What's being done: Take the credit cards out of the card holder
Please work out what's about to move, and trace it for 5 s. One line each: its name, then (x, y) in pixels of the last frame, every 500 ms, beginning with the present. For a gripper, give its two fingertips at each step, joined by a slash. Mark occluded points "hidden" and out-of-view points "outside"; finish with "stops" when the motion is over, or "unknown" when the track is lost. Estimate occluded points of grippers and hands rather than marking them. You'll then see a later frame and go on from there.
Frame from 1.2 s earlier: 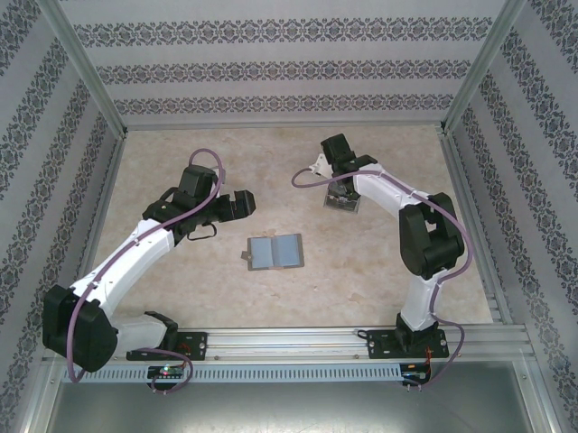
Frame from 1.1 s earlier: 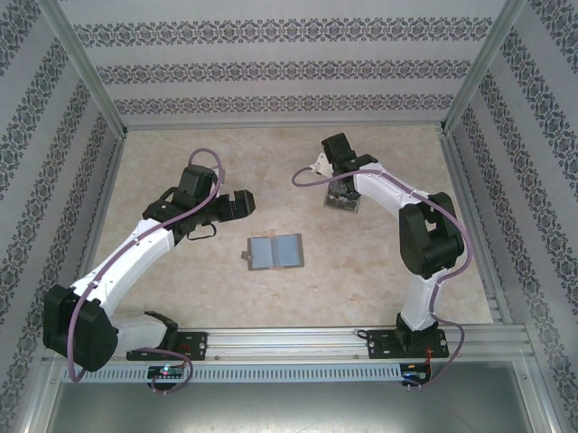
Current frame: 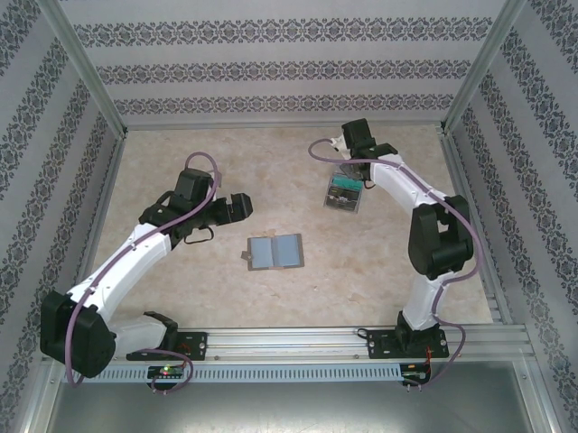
robot's left gripper: (202, 206)/(234, 200) (198, 214)/(230, 206) (196, 216)/(228, 207) (197, 216)/(229, 208) (211, 221)/(235, 213) (234, 236)/(245, 233) (239, 246)/(249, 244) (240, 243)/(249, 242) (237, 243)/(246, 241) (241, 245)/(250, 244) (255, 242)/(264, 241)
robot's right gripper: (355, 168)/(363, 161) (348, 180)/(357, 173) (351, 172)/(360, 165) (357, 170)/(367, 164) (340, 180)/(340, 180) (301, 237)/(302, 237) (299, 249)/(299, 249) stops

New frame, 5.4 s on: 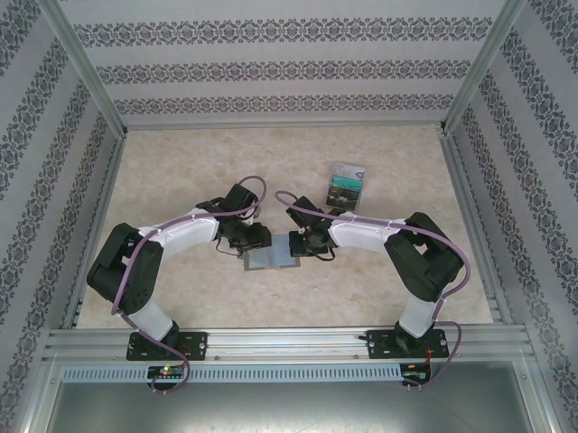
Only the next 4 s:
robot's left gripper: (247, 238)/(257, 237) (239, 244)/(250, 243) (250, 245)/(260, 244) (207, 196)/(240, 192) (151, 196)/(188, 189) (131, 210)/(162, 200) (141, 212)/(172, 203) (152, 210)/(184, 204) (155, 207)/(187, 204)
robot's right gripper: (296, 252)/(296, 252) (296, 253)/(296, 253) (296, 253)/(296, 253) (305, 221)/(315, 221) (361, 197)/(392, 202) (380, 202)/(412, 205) (378, 200)/(410, 202) (375, 196)/(406, 197) (375, 196)/(406, 197)

